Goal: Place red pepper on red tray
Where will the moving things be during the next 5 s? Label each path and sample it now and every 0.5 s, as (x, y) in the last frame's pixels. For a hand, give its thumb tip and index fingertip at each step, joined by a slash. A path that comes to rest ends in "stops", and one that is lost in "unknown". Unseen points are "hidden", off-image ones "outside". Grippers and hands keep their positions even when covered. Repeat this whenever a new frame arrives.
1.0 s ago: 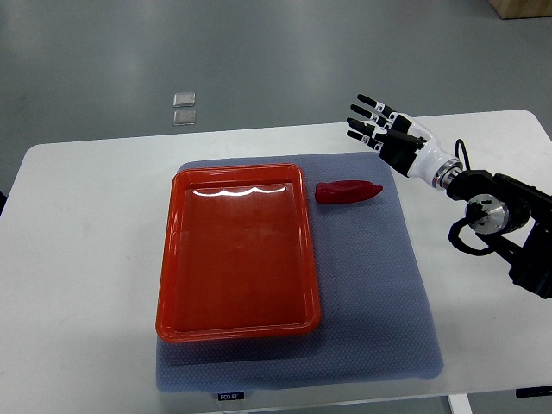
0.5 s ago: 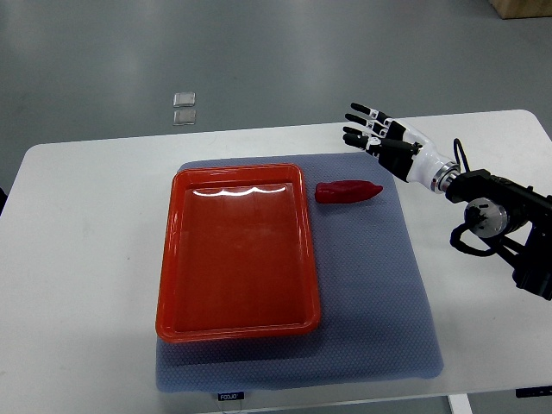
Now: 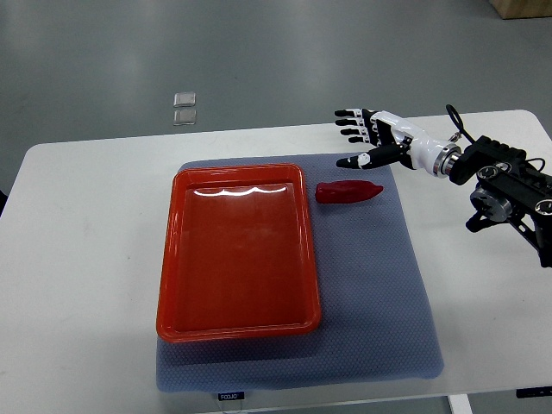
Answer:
red pepper: (347, 191) (347, 191) (346, 191) (345, 190) (322, 183) (271, 170) (234, 225) (233, 248) (229, 246) stops
black and white robot hand: (337, 163)/(336, 113) (350, 186)/(333, 138) (351, 198)/(328, 162) (348, 199)/(329, 175) (329, 194)/(309, 174) (282, 181)/(254, 162) (244, 231)/(218, 221) (248, 257)/(213, 239) (270, 224)/(236, 178) (305, 148)/(310, 102) (334, 135)/(350, 109)

